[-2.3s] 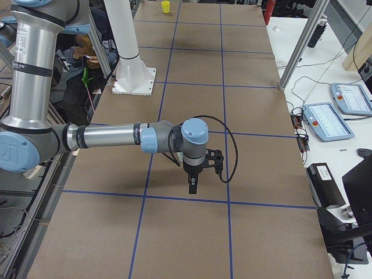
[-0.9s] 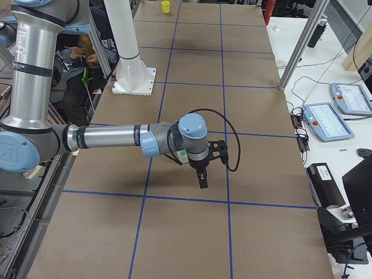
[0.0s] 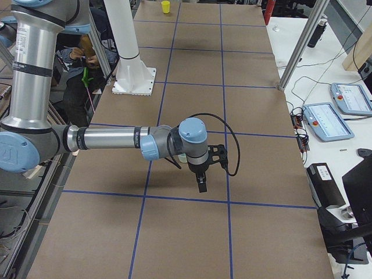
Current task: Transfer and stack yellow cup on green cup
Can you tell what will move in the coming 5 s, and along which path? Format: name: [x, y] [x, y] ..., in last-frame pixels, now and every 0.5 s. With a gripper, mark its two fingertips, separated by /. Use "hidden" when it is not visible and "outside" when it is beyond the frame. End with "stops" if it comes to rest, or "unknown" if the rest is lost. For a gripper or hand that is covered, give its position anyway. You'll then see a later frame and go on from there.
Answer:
robot's left gripper: outside outside outside outside outside outside outside outside outside [173, 4]/[180, 2] [171, 6]/[178, 3]
robot's right gripper: [200, 170]/[203, 189] [200, 170]/[203, 189] [200, 171]/[203, 190] [198, 172]/[200, 192] [195, 173]/[197, 193] [195, 171]/[197, 191] [196, 170]/[199, 190] [197, 170]/[200, 190] [197, 170]/[200, 190] [195, 171]/[199, 190] [193, 173]/[196, 192]

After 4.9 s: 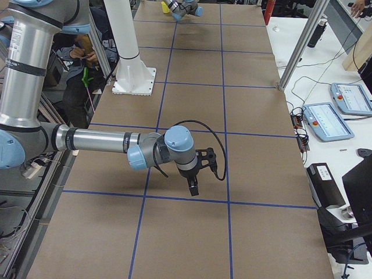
robot's left gripper: [172, 6]/[179, 3] [168, 6]/[174, 4] [165, 7]/[170, 5] [162, 6]/[167, 3] [162, 7]/[167, 4] [161, 6]/[166, 4] [161, 5]/[165, 3] outside outside outside outside

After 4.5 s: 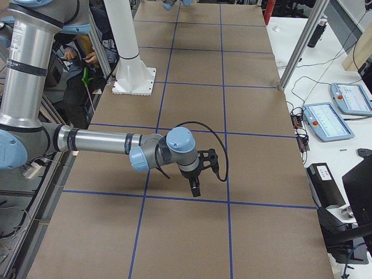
yellow cup: hidden hidden hidden hidden hidden hidden hidden [213, 10] [201, 30] [199, 41] [203, 47]
robot's left gripper: outside outside outside outside outside outside/[226, 1] [226, 3]/[218, 4] [220, 14]/[211, 14] [206, 38]/[197, 37] [200, 51]/[190, 50] [207, 57]/[196, 56]
robot's right gripper: [195, 174]/[198, 193] [196, 172]/[199, 191] [197, 171]/[201, 190] [197, 171]/[202, 190] [197, 170]/[201, 189] [197, 163]/[201, 183] [200, 149]/[206, 168] [209, 125]/[214, 144] [216, 100]/[220, 118] [219, 74]/[223, 91] [214, 54]/[215, 70]

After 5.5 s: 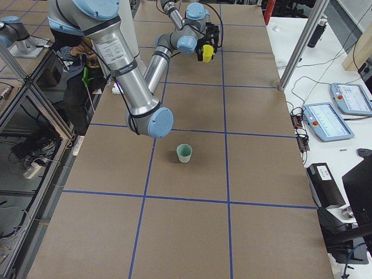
yellow cup: [208, 53] [206, 53] [203, 52] [200, 53] [197, 53] [195, 54] [195, 54] [195, 54] [194, 55] [193, 57] [192, 58]
robot's left gripper: [212, 59]/[202, 59] [211, 59]/[200, 59] [208, 57]/[197, 56] [204, 55]/[194, 55] [203, 56]/[192, 56] [201, 58]/[190, 58] [201, 59]/[190, 58] [201, 59]/[190, 58] [201, 59]/[190, 58] [200, 59]/[190, 58] [197, 60]/[185, 59]
robot's right gripper: [201, 47]/[201, 61] [199, 45]/[200, 58] [200, 45]/[201, 58] [201, 45]/[202, 58] [201, 47]/[201, 59] [199, 48]/[199, 61] [199, 48]/[199, 60] [196, 50]/[196, 62] [194, 53]/[195, 63] [194, 57]/[194, 59] [193, 59]/[194, 61]

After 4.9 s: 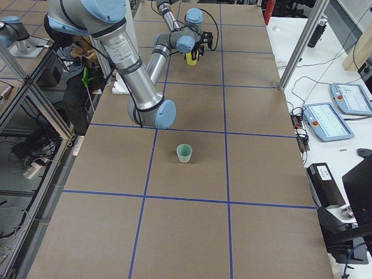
yellow cup: [192, 58] [192, 59] [191, 60] [194, 60] [202, 63] [216, 70] [223, 78] [226, 87] [228, 96] [222, 107] [213, 119]
robot's left gripper: [198, 60]/[187, 59] [197, 61]/[183, 59] [197, 60]/[183, 59] [201, 60]/[187, 59] [206, 58]/[192, 59] [208, 58]/[194, 59] [221, 57]/[209, 60] [239, 50]/[229, 56] [247, 33]/[240, 40] [245, 13]/[239, 19] outside/[235, 4]
robot's right gripper: [193, 57]/[194, 60] [195, 63]/[195, 63] [195, 63]/[195, 64] [194, 63]/[194, 64] [201, 63]/[201, 64] [214, 69]/[214, 69] [228, 82]/[228, 82] [231, 92]/[231, 93] [231, 100]/[231, 100] [225, 111]/[226, 112] [216, 123]/[216, 124]

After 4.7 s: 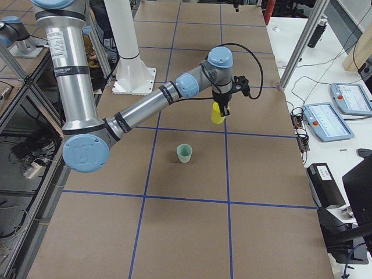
yellow cup: [219, 113] [207, 124] [195, 135] [191, 140] [188, 143] [187, 144] [186, 145] [185, 146] [185, 149] stops
robot's left gripper: [242, 4]/[238, 10] outside/[230, 2] outside outside stops
robot's right gripper: [222, 116]/[222, 117] [210, 128]/[210, 128] [196, 139]/[197, 140] [193, 145]/[193, 145] [189, 146]/[190, 146] [189, 148]/[189, 148] [187, 148]/[188, 149] [187, 149]/[187, 149] [187, 146]/[188, 152] [189, 140]/[192, 157] [201, 151]/[205, 168]

